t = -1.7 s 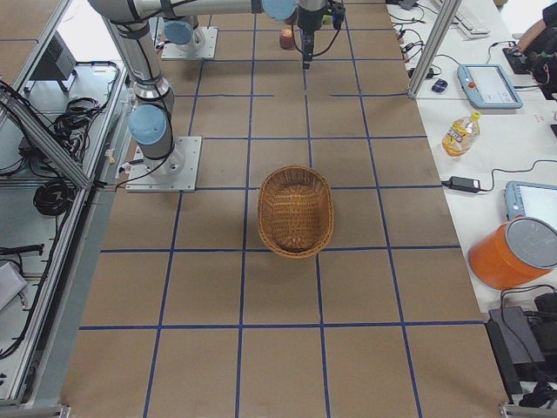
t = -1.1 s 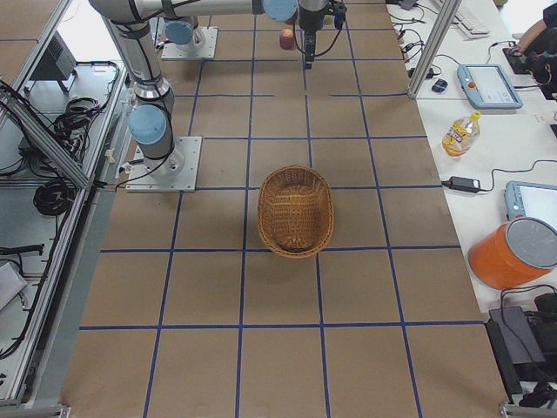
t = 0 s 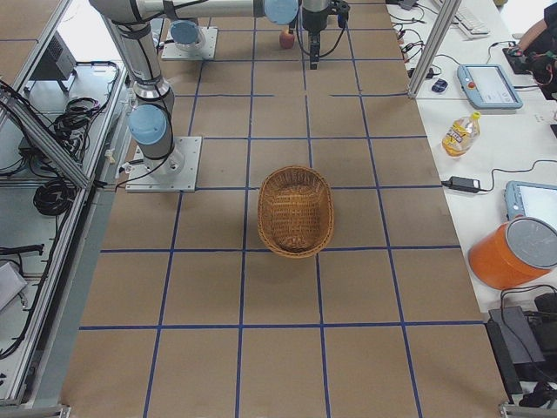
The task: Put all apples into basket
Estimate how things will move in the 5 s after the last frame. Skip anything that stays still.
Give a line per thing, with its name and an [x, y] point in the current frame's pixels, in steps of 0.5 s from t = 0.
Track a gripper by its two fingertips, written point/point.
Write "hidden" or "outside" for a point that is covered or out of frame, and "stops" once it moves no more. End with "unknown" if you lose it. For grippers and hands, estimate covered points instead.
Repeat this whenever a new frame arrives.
red-yellow apple: [287, 39] [287, 39] [287, 39] [287, 39] [287, 39] [292, 48] [296, 66] [300, 81] [303, 85] [307, 89] [308, 91]
robot's left gripper: [290, 22]/[291, 33] [287, 33]/[287, 44] [286, 35]/[286, 47] [287, 33]/[287, 44] [287, 35]/[288, 45] [292, 41]/[293, 49] [297, 67]/[299, 75] [302, 84]/[305, 92] [310, 79]/[312, 88] [313, 37]/[314, 48] outside/[305, 11]
robot's right gripper: [313, 51]/[314, 68] [313, 51]/[314, 68] [313, 51]/[314, 68] [313, 51]/[314, 68] [313, 51]/[314, 68] [313, 51]/[314, 68] [313, 51]/[314, 68] [313, 52]/[313, 69] [312, 54]/[312, 71] [315, 54]/[315, 71] [312, 70]/[311, 86]

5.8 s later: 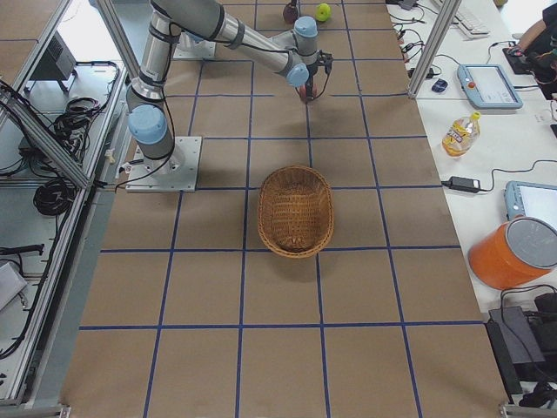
red-yellow apple: [308, 91] [312, 109] [317, 128] [320, 149] [315, 185] [311, 220] [308, 234] stops
dark red apple: [291, 14] [296, 13] [301, 11] [306, 15] [308, 44] [310, 72] [310, 85] [310, 89] hidden hidden hidden
robot's left gripper: [293, 2]/[292, 12] [290, 10]/[289, 18] [294, 6]/[293, 13] [307, 11]/[304, 19] [314, 39]/[313, 47] [311, 73]/[311, 82] [309, 83]/[310, 93] [310, 78]/[311, 89] [313, 53]/[316, 63] [313, 15]/[315, 23] outside/[314, 4]
robot's right gripper: [310, 84]/[310, 99] [313, 83]/[313, 96] [329, 91]/[329, 104] [320, 147]/[322, 163] [311, 196]/[314, 215] [310, 222]/[313, 242] [305, 212]/[309, 237] [310, 164]/[312, 187] [315, 118]/[313, 138] [312, 87]/[308, 104] [313, 70]/[309, 85]

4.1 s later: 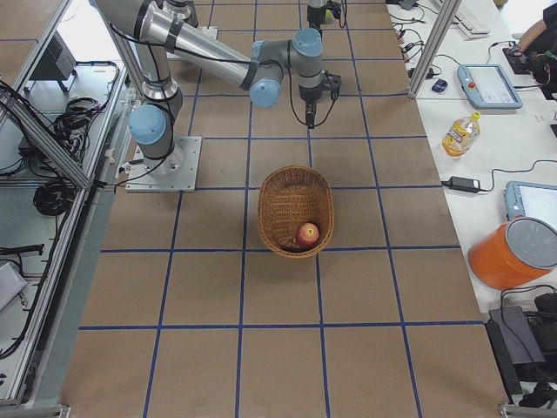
dark red apple: hidden hidden hidden [310, 89] [314, 90] [318, 99] [313, 142] [309, 186] [306, 214] stops
green apple: [323, 12] [323, 12] [323, 12] [323, 12] hidden hidden hidden hidden [323, 48] [317, 73] [313, 83]
robot's left gripper: [313, 43]/[317, 53] [312, 9]/[314, 16] outside/[315, 2] outside outside/[320, 6] [321, 6]/[320, 13] [323, 8]/[322, 13] [325, 12]/[326, 17] [323, 47]/[326, 53] [313, 73]/[317, 81] [308, 74]/[313, 85]
robot's right gripper: [314, 109]/[312, 128] [311, 82]/[307, 99] [313, 69]/[310, 84] [312, 79]/[309, 93] [314, 86]/[312, 98] [323, 93]/[323, 106] [320, 143]/[325, 159] [310, 194]/[316, 212] [307, 200]/[312, 222] [302, 170]/[307, 193] [306, 122]/[307, 142]

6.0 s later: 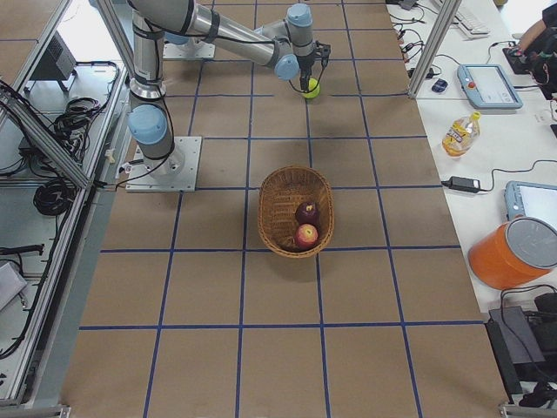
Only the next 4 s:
green apple: [311, 88] [311, 88] [311, 88] [316, 100] [316, 122] [305, 168] [303, 187] [306, 188] [308, 189]
robot's left gripper: outside/[308, 2] outside outside outside outside stops
robot's right gripper: [309, 76]/[306, 93] [312, 76]/[310, 90] [313, 82]/[312, 96] [318, 85]/[318, 96] [323, 120]/[325, 133] [308, 167]/[312, 183] [305, 166]/[310, 187] [307, 114]/[308, 136] [307, 64]/[304, 84]

